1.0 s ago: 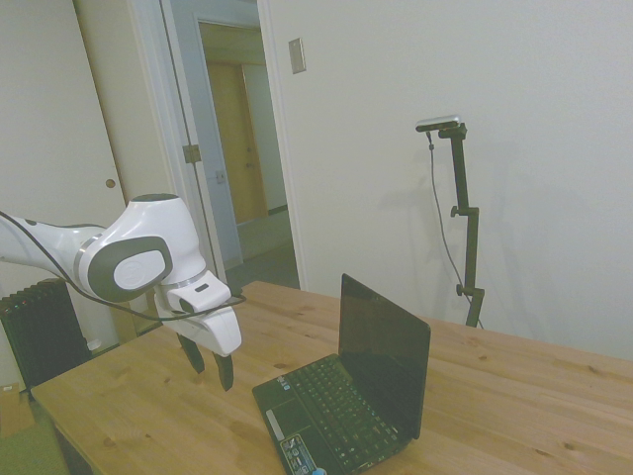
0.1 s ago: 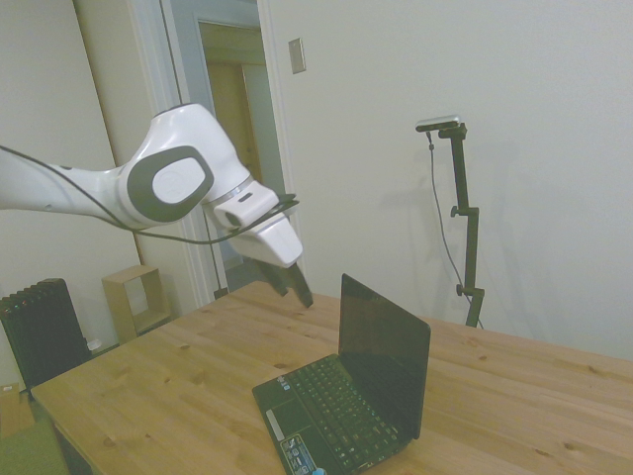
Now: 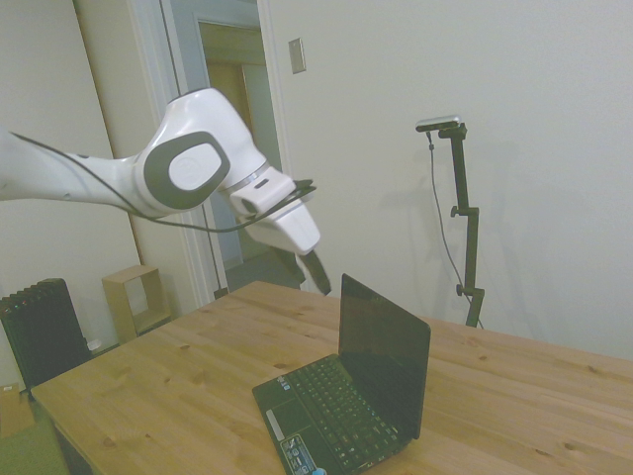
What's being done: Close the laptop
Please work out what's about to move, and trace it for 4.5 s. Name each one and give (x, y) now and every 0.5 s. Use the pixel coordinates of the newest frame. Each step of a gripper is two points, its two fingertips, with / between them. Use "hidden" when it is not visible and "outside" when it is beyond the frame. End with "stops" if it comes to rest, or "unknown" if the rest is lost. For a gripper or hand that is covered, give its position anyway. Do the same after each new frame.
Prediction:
black laptop: (351, 386) (351, 386) (351, 386) (351, 386) (351, 386) (351, 386) (351, 386) (342, 393) (332, 407) (329, 416)
gripper: (321, 294)/(298, 283) (395, 256)/(370, 241) (435, 297)/(408, 276) (425, 324)/(399, 301) (423, 325)/(402, 306) (417, 323)/(404, 312) (399, 317)/(399, 317) (358, 316)/(358, 316) (298, 348)/(298, 348) (284, 380)/(284, 380)

